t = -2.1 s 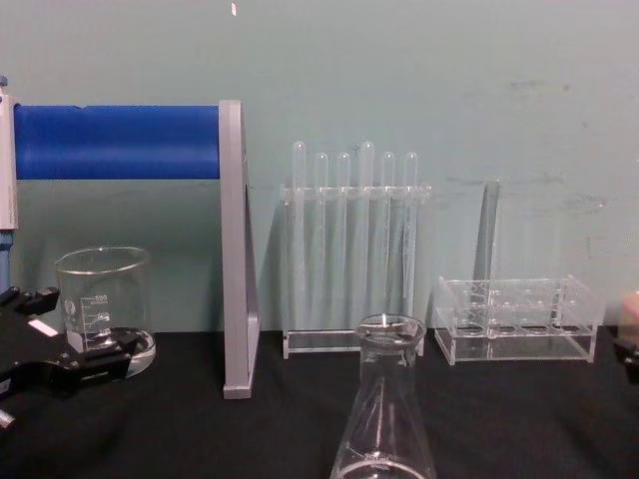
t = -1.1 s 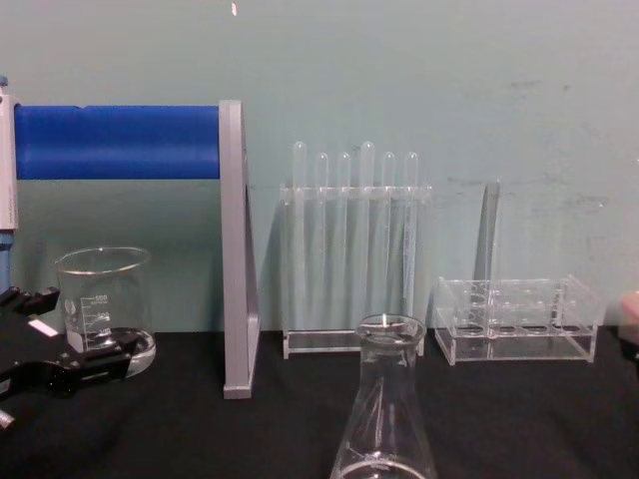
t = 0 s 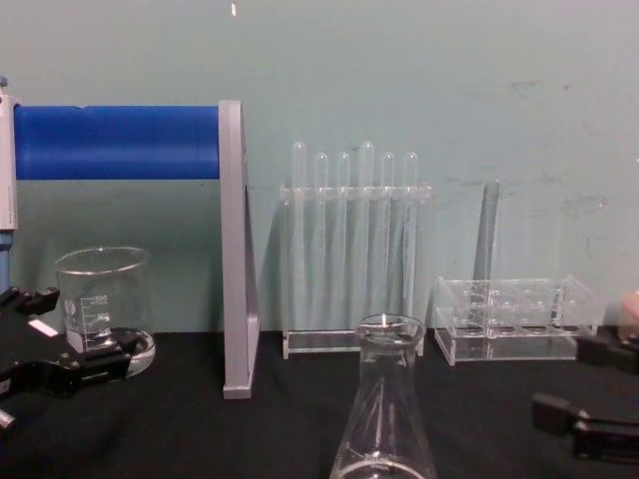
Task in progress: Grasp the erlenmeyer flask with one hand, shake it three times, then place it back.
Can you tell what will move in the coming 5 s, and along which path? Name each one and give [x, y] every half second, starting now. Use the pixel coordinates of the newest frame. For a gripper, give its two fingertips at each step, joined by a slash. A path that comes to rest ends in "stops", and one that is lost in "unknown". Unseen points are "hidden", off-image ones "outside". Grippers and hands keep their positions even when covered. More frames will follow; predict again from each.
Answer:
glass erlenmeyer flask: [384, 442] [384, 442] [384, 442] [384, 442] [384, 442] [384, 442] [384, 442] [384, 442] [383, 440] [386, 411] [413, 318]
robot's right gripper: [540, 404]/[583, 344] [465, 408]/[505, 349] [406, 399]/[444, 342] [360, 389]/[401, 335] [343, 386]/[387, 335] [343, 386]/[388, 335] [343, 386]/[388, 335] [350, 375]/[378, 343] [355, 370]/[375, 347] [354, 342]/[375, 321] [413, 218]/[444, 209]

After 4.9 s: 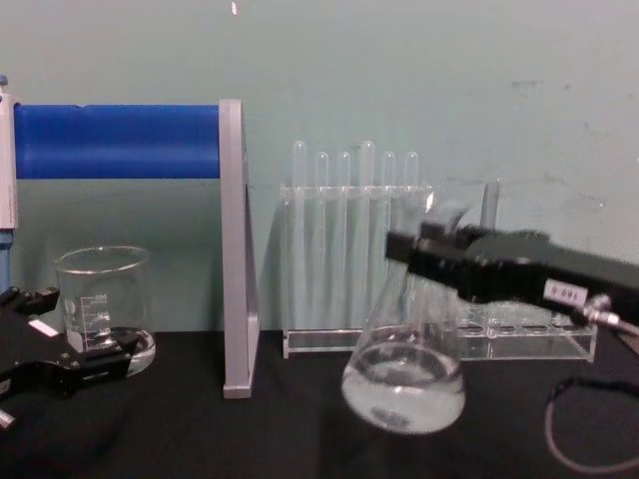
glass erlenmeyer flask: [411, 321] [418, 304] [425, 287] [432, 269] [334, 289] [443, 261] [571, 249] [520, 261] [373, 287] [457, 265] [489, 263]
robot's right gripper: [393, 239]/[422, 229] [520, 167]/[558, 161] [571, 167]/[611, 161] [406, 189]/[441, 178] [312, 204]/[346, 190] [427, 176]/[462, 167] [587, 168]/[625, 162] [502, 180]/[537, 171] [352, 203]/[385, 191] [420, 185]/[454, 176] [612, 171]/outside

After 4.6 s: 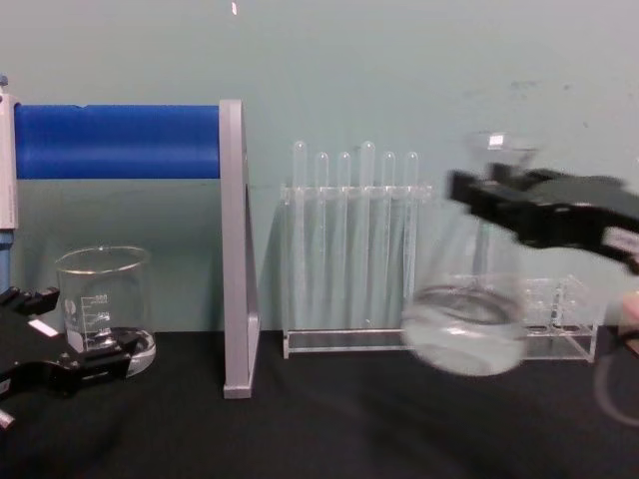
glass erlenmeyer flask: [473, 260] [493, 264] [513, 268] [546, 265] [582, 261] [618, 256] [568, 265] [481, 281] [412, 300] [408, 319] [409, 353]
robot's right gripper: [460, 180]/[494, 172] [628, 172]/outside [548, 181]/[584, 174] [364, 211]/[397, 200] [393, 200]/[426, 190] [593, 177]/[630, 170] [598, 180]/[636, 173] [437, 205]/[472, 195] [385, 218]/[418, 207] [383, 247]/[414, 233] [382, 280]/[410, 264]

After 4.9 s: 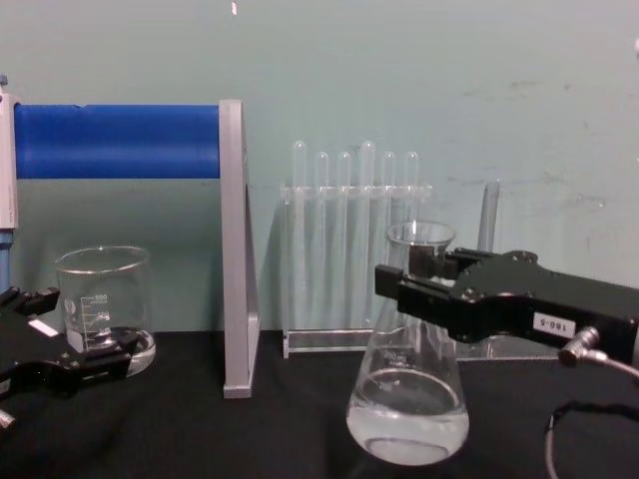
glass erlenmeyer flask: [410, 347] [403, 378] [396, 408] [388, 427] [387, 435] stops
robot's right gripper: [382, 275]/[411, 258] [372, 305]/[399, 286] [365, 335]/[391, 316] [358, 350]/[384, 329] [356, 362]/[381, 341] [355, 368]/[380, 347] [354, 370]/[379, 349] [350, 378]/[383, 350] [341, 387]/[395, 340] [341, 384]/[396, 337] [378, 396]/[432, 347]

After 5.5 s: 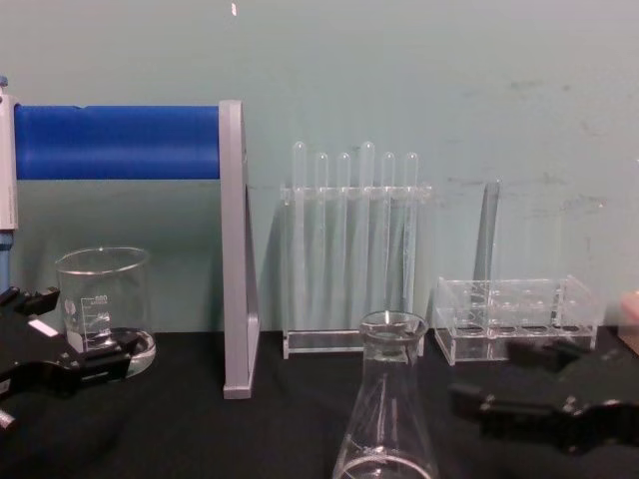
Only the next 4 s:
robot's right gripper: [457, 392]/[513, 345] [498, 255]/[574, 234] [505, 291]/[587, 278] [508, 356]/[586, 341] [505, 364]/[581, 347] stops

